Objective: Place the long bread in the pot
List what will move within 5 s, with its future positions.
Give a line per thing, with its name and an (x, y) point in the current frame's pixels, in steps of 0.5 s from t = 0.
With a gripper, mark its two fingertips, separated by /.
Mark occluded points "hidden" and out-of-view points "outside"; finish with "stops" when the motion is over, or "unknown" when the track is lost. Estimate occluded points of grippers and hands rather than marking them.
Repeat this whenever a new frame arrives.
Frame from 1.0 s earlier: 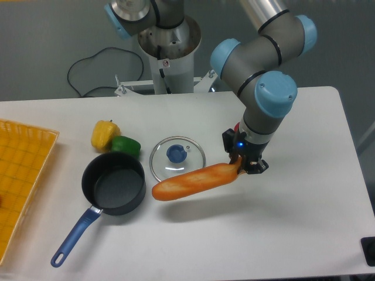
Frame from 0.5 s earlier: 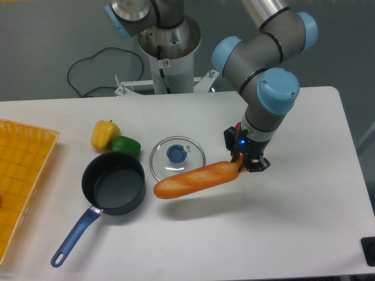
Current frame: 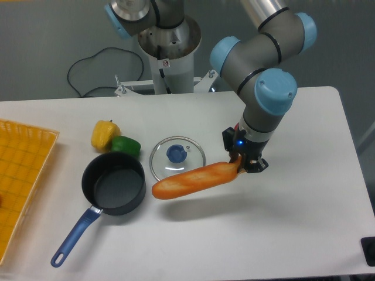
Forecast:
long bread loaf: (197, 180) (194, 176) (184, 175) (169, 176) (155, 174) (143, 175) (134, 176) (125, 177) (130, 175) (133, 173) (133, 172)
gripper: (240, 171)/(231, 163) (238, 167)/(230, 158) (230, 165)/(222, 156) (210, 167)/(201, 159) (192, 164)/(185, 155) (179, 166)/(171, 157) (173, 166)/(165, 156) (161, 168)/(153, 158) (162, 169)/(153, 158) (168, 166)/(160, 155) (168, 165)/(159, 154)

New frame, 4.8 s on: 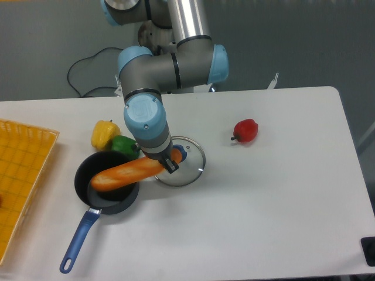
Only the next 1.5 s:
long bread loaf: (134, 172) (131, 173) (128, 174) (125, 175)
gripper: (168, 165)/(160, 154) (166, 166)/(157, 154) (158, 167)/(149, 155) (159, 174)/(142, 150)

